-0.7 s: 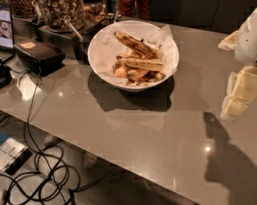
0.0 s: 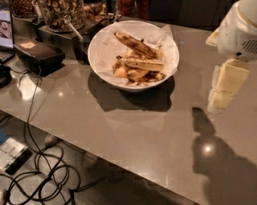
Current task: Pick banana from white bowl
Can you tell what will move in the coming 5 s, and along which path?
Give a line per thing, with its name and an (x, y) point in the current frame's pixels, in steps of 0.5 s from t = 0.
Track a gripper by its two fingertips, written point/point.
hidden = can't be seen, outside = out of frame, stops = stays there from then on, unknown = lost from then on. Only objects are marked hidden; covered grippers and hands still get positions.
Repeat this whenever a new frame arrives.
robot gripper: (215, 111)/(211, 99) (200, 101)/(197, 89) (189, 94)/(186, 81) (179, 88)/(177, 75) (168, 82)/(167, 69) (161, 78)/(161, 64) (157, 77)/(157, 63) (152, 75)/(153, 62) (149, 76)/(150, 62) stops

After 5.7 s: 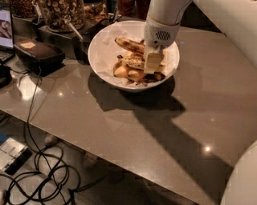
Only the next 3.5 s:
brown-spotted banana: (143, 64) (143, 64) (141, 62) (139, 58) (136, 55) (128, 51) (120, 48) (115, 52)
robot gripper: (149, 73)/(150, 62) (149, 73)/(150, 63) (147, 71)/(148, 61) (144, 67)/(145, 58) (140, 64)/(142, 54) (133, 61)/(135, 51) (126, 58)/(127, 48) (120, 64)/(122, 54)

